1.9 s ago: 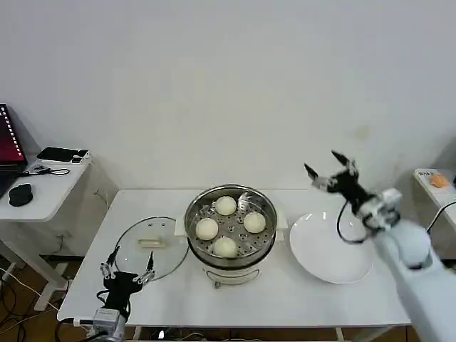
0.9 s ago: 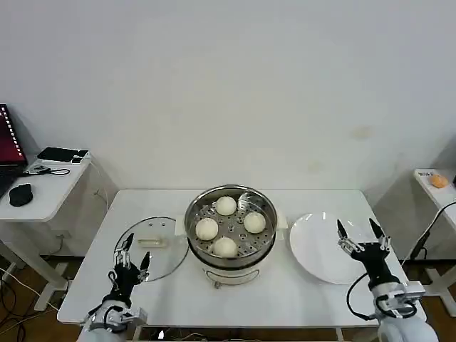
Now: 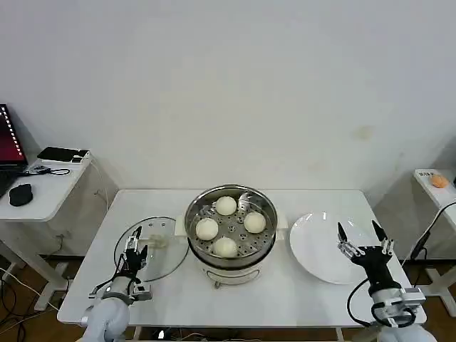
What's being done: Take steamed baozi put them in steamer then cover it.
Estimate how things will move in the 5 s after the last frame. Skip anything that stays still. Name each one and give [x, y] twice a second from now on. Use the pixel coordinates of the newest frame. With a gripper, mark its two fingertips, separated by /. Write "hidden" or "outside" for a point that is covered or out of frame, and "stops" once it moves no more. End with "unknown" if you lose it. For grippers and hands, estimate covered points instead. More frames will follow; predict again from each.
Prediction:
glass lid with cream handle: [152, 249] [152, 249] [152, 249] [152, 248] [152, 247] [151, 247] [136, 242] [122, 224] [133, 201] [192, 199] [224, 203]
robot's left gripper: [145, 230]/[151, 246] [148, 223]/[153, 240] [150, 221]/[156, 237] [148, 218]/[155, 233] [153, 229]/[153, 229] [151, 230]/[151, 230] [136, 225]/[136, 225] [118, 210]/[118, 210] [119, 178]/[119, 178] [192, 180]/[192, 180] [225, 180]/[225, 180]
robot's right gripper: [343, 219]/[372, 218] [345, 222]/[374, 221] [346, 230]/[376, 229] [345, 234]/[374, 234] [342, 234]/[371, 234] [342, 233]/[371, 234] [342, 230]/[370, 231] [341, 226]/[368, 228] [342, 226]/[370, 229] [348, 224]/[377, 226] [346, 224]/[374, 226]

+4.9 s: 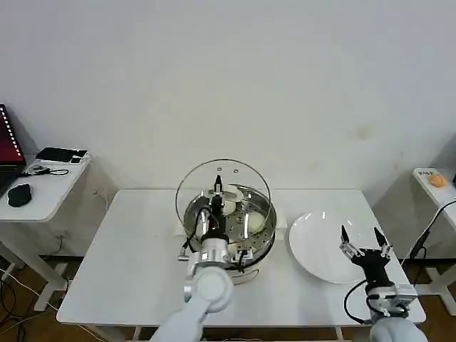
glass lid with cream handle: [223, 202] [227, 209] [228, 213] [230, 217] [232, 221] stops
robot's left gripper: [222, 179]/[222, 179] [227, 184]/[227, 184] [230, 191]/[230, 191] [232, 193]/[232, 193] [234, 196]/[234, 196] [233, 197]/[233, 197] [233, 187]/[235, 206] [233, 188]/[235, 207] [229, 192]/[233, 212] [209, 194]/[219, 215] [147, 200]/[170, 216]
robot's right gripper: [347, 223]/[375, 225] [339, 226]/[365, 228] [330, 228]/[356, 228] [325, 229]/[350, 229] [324, 230]/[349, 230] [324, 231]/[349, 231] [325, 231]/[350, 231] [325, 232]/[350, 232] [326, 233]/[351, 232] [327, 232]/[353, 232] [319, 232]/[343, 231]

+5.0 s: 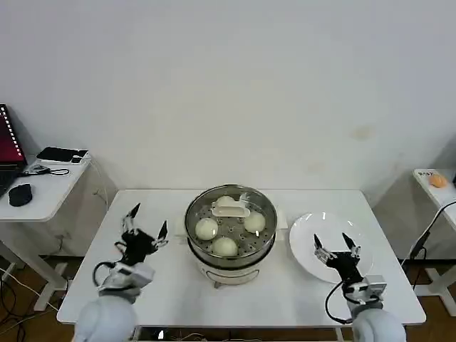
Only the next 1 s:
robot's left gripper: [147, 200]/[170, 216] [131, 237]/[157, 245] [126, 252]/[154, 257]
robot's right gripper: [319, 232]/[343, 231] [305, 236]/[328, 234] [303, 242]/[326, 241]

